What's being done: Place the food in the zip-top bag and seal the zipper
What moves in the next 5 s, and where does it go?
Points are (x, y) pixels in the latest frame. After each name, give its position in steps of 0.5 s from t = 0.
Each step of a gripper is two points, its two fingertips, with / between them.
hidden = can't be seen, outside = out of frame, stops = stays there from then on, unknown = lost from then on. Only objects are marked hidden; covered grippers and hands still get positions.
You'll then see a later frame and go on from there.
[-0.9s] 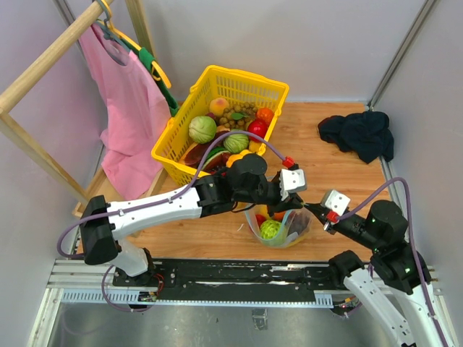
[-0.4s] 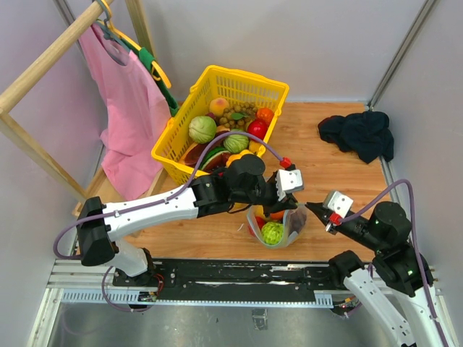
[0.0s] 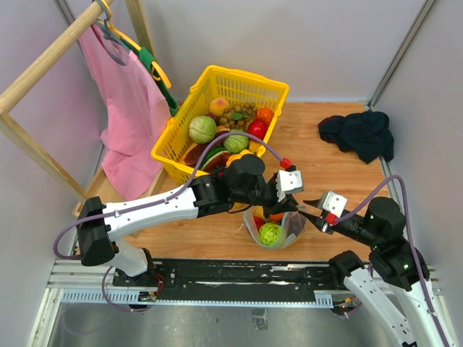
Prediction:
clear zip-top bag of toy food: (276, 226) (274, 226) (272, 226) (270, 226) (268, 226) (267, 226) (265, 226) (265, 226) (265, 226) (265, 224) (261, 223)
robot's left gripper: (298, 208)/(298, 209) (297, 208)/(298, 209) (290, 206)/(291, 207) (290, 207)/(291, 209) (292, 211)/(293, 213) (292, 208)/(292, 209) (286, 209)/(286, 211) (287, 212)/(288, 213) (288, 210)/(288, 212) (285, 206)/(286, 207) (277, 206)/(277, 207)
robot's right gripper: (298, 210)/(302, 201) (297, 205)/(297, 205) (304, 200)/(304, 200) (297, 213)/(301, 203) (294, 210)/(296, 205) (298, 205)/(298, 204) (298, 209)/(300, 203) (290, 213)/(291, 204) (292, 207)/(292, 207) (299, 200)/(300, 199) (302, 200)/(303, 197)

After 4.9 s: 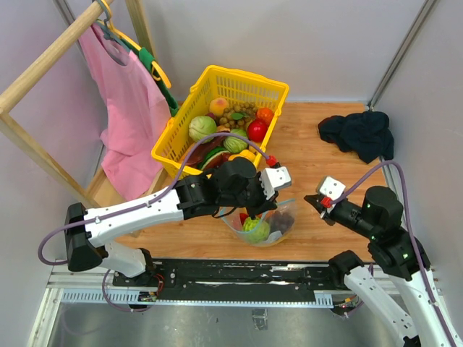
clear zip-top bag of toy food: (260, 223) (261, 224) (262, 224) (268, 225) (270, 218) (276, 219) (289, 211) (301, 208) (312, 205) (315, 189) (315, 174)
robot's left gripper: (277, 206)/(277, 207) (282, 208)/(282, 209) (283, 210)/(284, 211) (284, 205)/(285, 207) (276, 202)/(276, 203) (274, 203)/(275, 204) (271, 203)/(271, 205) (264, 203)/(264, 205) (277, 194)/(278, 195) (293, 152)/(300, 158) (244, 131)/(270, 141)
robot's right gripper: (304, 197)/(304, 196) (287, 214)/(291, 197) (285, 210)/(286, 203) (291, 202)/(292, 202) (301, 194)/(301, 193) (311, 191)/(312, 190) (331, 186)/(332, 186) (344, 183)/(345, 182) (355, 180)/(356, 180) (353, 167)/(359, 167) (347, 163)/(381, 165)

